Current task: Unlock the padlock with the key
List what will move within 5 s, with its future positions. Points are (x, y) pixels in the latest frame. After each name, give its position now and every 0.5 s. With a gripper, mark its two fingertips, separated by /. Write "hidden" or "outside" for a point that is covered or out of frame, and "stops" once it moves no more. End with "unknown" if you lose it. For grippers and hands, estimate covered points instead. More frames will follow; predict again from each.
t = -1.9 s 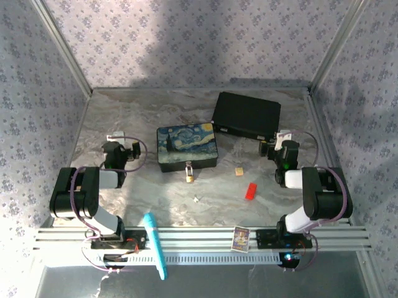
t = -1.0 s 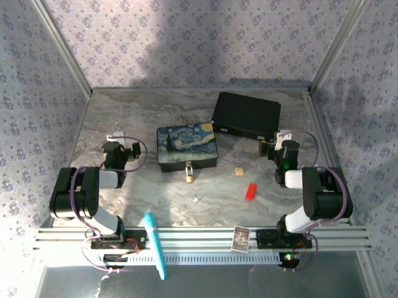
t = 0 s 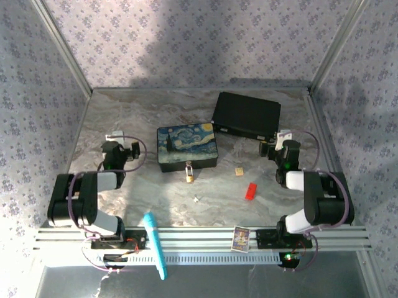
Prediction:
small silver key: (196, 199) (196, 199) (196, 199) hidden hidden hidden hidden hidden (191, 186) (190, 184) (188, 181)
robot's left gripper: (112, 145)/(133, 143) (107, 141)/(124, 129) (139, 159)/(153, 148) (162, 178)/(179, 172) (162, 182)/(180, 176) (162, 182)/(179, 176) (161, 182)/(179, 176) (163, 184)/(178, 177) (175, 179)/(183, 171) (181, 178)/(185, 173) (183, 176)/(183, 176)
robot's right gripper: (265, 142)/(286, 143) (272, 124)/(294, 128) (234, 153)/(252, 154) (207, 187)/(222, 184) (194, 195)/(202, 193) (193, 199)/(200, 198) (196, 200)/(200, 199) (199, 199)/(199, 199) (196, 188)/(196, 188) (191, 180)/(191, 180) (189, 180)/(190, 180)

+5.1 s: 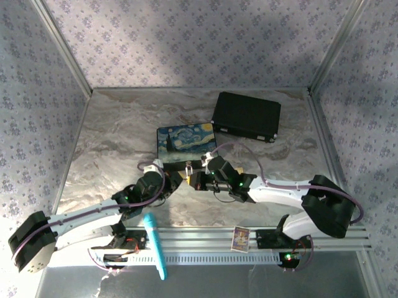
small silver key: (188, 181) (192, 178) (197, 176) (197, 176) (197, 176) (197, 176) (198, 175) (200, 175) (204, 175) (208, 176) (209, 179)
robot's left gripper: (183, 176)/(183, 176) (182, 169)/(182, 169) (193, 172)/(193, 172) (198, 171)/(198, 171) (198, 171)/(198, 171) (199, 169)/(199, 169) (199, 169)/(199, 169) (197, 167)/(201, 168) (182, 168)/(197, 167) (181, 174)/(195, 173) (186, 176)/(195, 175)
robot's right gripper: (189, 180)/(189, 180) (198, 167)/(211, 166) (203, 171)/(206, 168) (198, 176)/(200, 173) (198, 175)/(199, 174) (199, 177)/(199, 175) (201, 176)/(201, 175) (202, 175)/(202, 175) (211, 175)/(211, 175) (213, 179)/(213, 179) (212, 181)/(212, 181)

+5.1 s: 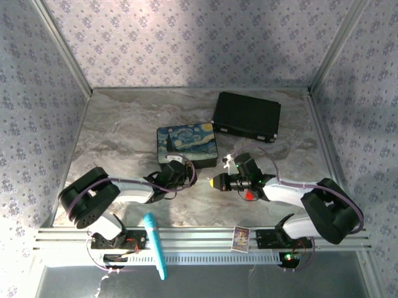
small silver key: (208, 180) (207, 181) (203, 181) (201, 181) (203, 182) (203, 182) (202, 182) (198, 181) stops
Starry Night tin box: (187, 147) (184, 147) (183, 146) (182, 146) (181, 146) (180, 147) (179, 148) (180, 147) (181, 147) stops
robot's left gripper: (186, 175)/(194, 174) (192, 175)/(193, 174) (192, 173)/(194, 173) (193, 173)/(195, 172) (193, 177)/(199, 175) (194, 175)/(196, 174) (191, 178)/(192, 178) (193, 178)/(193, 177) stops
robot's right gripper: (212, 183)/(212, 183) (210, 183)/(210, 183) (203, 183)/(203, 183) (203, 184)/(203, 184) (205, 185)/(206, 186) (206, 185)/(206, 186) (205, 186)/(206, 186) (199, 185)/(200, 185) (202, 183)/(202, 183) stops

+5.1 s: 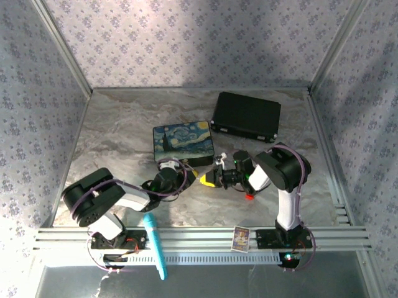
small silver key: (200, 178) (200, 177) (200, 175) (198, 174) (199, 176) (201, 179) (201, 182) (199, 183) (198, 184) stops
robot's left gripper: (195, 176)/(196, 176) (197, 174)/(197, 174) (197, 175)/(197, 174) (196, 174)/(196, 174) (197, 174)/(198, 174) (196, 178)/(197, 178) (196, 180)/(196, 179) (197, 181)/(197, 181) (196, 182)/(196, 181) (195, 182)/(195, 181) (192, 184)/(192, 184)
robot's right gripper: (201, 180)/(201, 180) (204, 177)/(204, 177) (202, 176)/(202, 177) (198, 175)/(199, 175) (200, 175)/(200, 176) (203, 177)/(206, 178) (203, 184)/(210, 180) (200, 189)/(205, 183) (199, 184)/(199, 184) (198, 186)/(198, 185) (204, 184)/(208, 181)

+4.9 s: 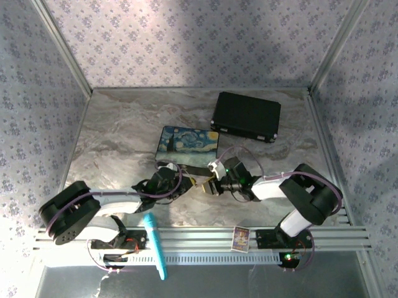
small silver key: (197, 186) (193, 186) (188, 188) (180, 188) hidden hidden hidden hidden (174, 183) hidden hidden
brass padlock: (191, 178) (188, 179) (183, 180) (177, 179) hidden hidden hidden hidden (175, 174) hidden hidden
Starry Night tin box: (187, 150) (185, 151) (182, 151) (178, 149) (176, 147) stops
robot's left gripper: (192, 183)/(192, 183) (189, 184)/(189, 184) (183, 186)/(183, 185) (175, 183)/(176, 183) (170, 181)/(173, 180) (163, 181)/(168, 181) (167, 180)/(172, 180) (172, 178)/(186, 181) (147, 171)/(167, 164) (141, 179)/(159, 169) (141, 183)/(159, 174)
robot's right gripper: (202, 185)/(206, 183) (202, 178)/(213, 173) (206, 157)/(221, 156) (204, 156)/(217, 156) (206, 154)/(218, 154) (211, 161)/(224, 161) (213, 162)/(226, 163) (212, 159)/(228, 159) (194, 175)/(213, 170) (172, 179)/(187, 175) (172, 177)/(183, 174)

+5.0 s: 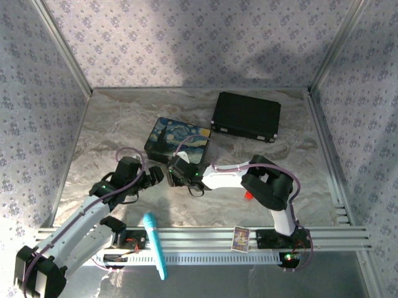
brass padlock: hidden (175, 173) (192, 177) (201, 178) (201, 176) (201, 173) (201, 171) (200, 168) (202, 165) (204, 164) (206, 163)
Starry Night tin box: (178, 145) (178, 145) (188, 150) (194, 151) (193, 148) (193, 145) (191, 142) (188, 139) (188, 138) (190, 138) (192, 137)
robot's left gripper: (141, 183)/(159, 174) (140, 182)/(160, 175) (157, 166)/(179, 175) (175, 162)/(186, 177) (180, 163)/(184, 169) (180, 162)/(184, 167) (181, 161)/(184, 166) (182, 161)/(186, 165) (184, 160)/(188, 165) stops
robot's right gripper: (172, 177)/(183, 174) (178, 177)/(183, 176) (198, 186)/(203, 185) (203, 185)/(207, 186) (200, 181)/(204, 182) (200, 177)/(204, 179) (199, 172)/(201, 174) (201, 168)/(203, 170) (203, 165)/(205, 168) (206, 164)/(208, 167) (212, 164)/(213, 166)

